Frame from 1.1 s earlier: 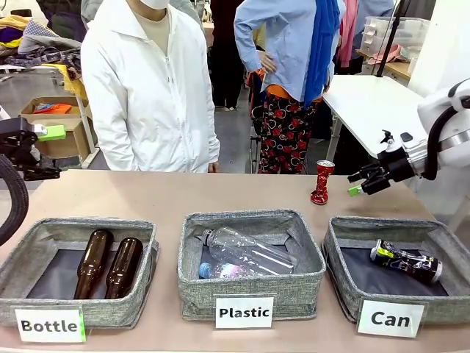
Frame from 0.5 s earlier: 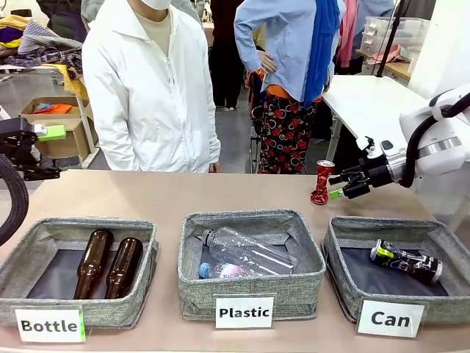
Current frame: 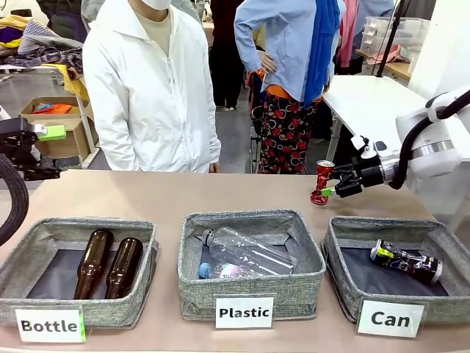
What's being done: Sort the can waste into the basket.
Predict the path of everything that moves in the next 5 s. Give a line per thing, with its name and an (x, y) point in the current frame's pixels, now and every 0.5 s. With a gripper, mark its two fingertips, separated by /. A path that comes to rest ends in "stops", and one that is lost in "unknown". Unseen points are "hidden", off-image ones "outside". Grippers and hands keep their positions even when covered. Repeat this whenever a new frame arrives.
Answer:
crushed red can: (322, 182) (322, 183) (326, 183) (352, 194) (381, 208) (407, 221) (413, 229) (404, 240) (394, 255) (391, 259) (389, 257)
robot's right gripper: (319, 181)/(321, 192) (311, 184)/(312, 188) (310, 183)/(311, 184) (321, 174)/(321, 174) (356, 193)/(356, 193) (383, 235)/(383, 235) (393, 240)/(393, 244) (393, 238)/(393, 245) (396, 231)/(397, 244) (374, 195)/(380, 199) (351, 146)/(370, 128)

